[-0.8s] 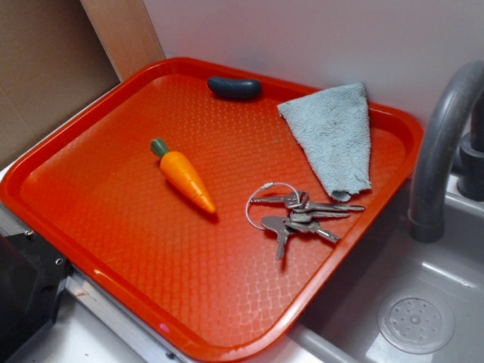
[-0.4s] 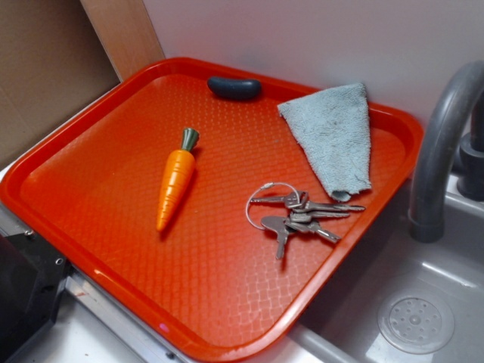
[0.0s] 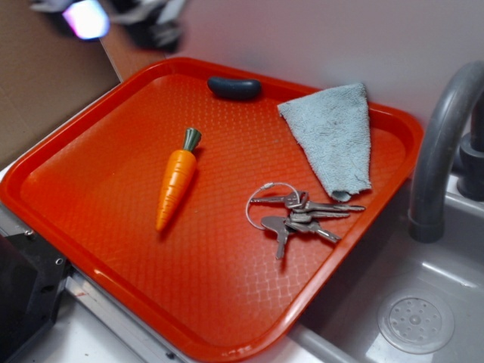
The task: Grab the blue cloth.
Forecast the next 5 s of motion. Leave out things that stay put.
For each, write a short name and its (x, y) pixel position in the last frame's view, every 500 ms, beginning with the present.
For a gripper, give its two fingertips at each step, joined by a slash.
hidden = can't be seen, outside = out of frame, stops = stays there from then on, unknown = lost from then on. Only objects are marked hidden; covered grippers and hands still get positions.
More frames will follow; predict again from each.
light blue cloth: (334, 135) (334, 135) (334, 135) (329, 133) (322, 131) (315, 128) (311, 126) (306, 124) (306, 125) (312, 125) (318, 125)
robot's right gripper: (101, 32)/(158, 40) (261, 79)/(315, 57) (264, 79)/(317, 56) (308, 117)/(364, 115) (329, 122)/(377, 128) (304, 108)/(332, 111) (293, 92)/(308, 90) (281, 117)/(316, 112) (256, 146)/(312, 139) (296, 145)/(353, 138) (309, 143)/(361, 135)

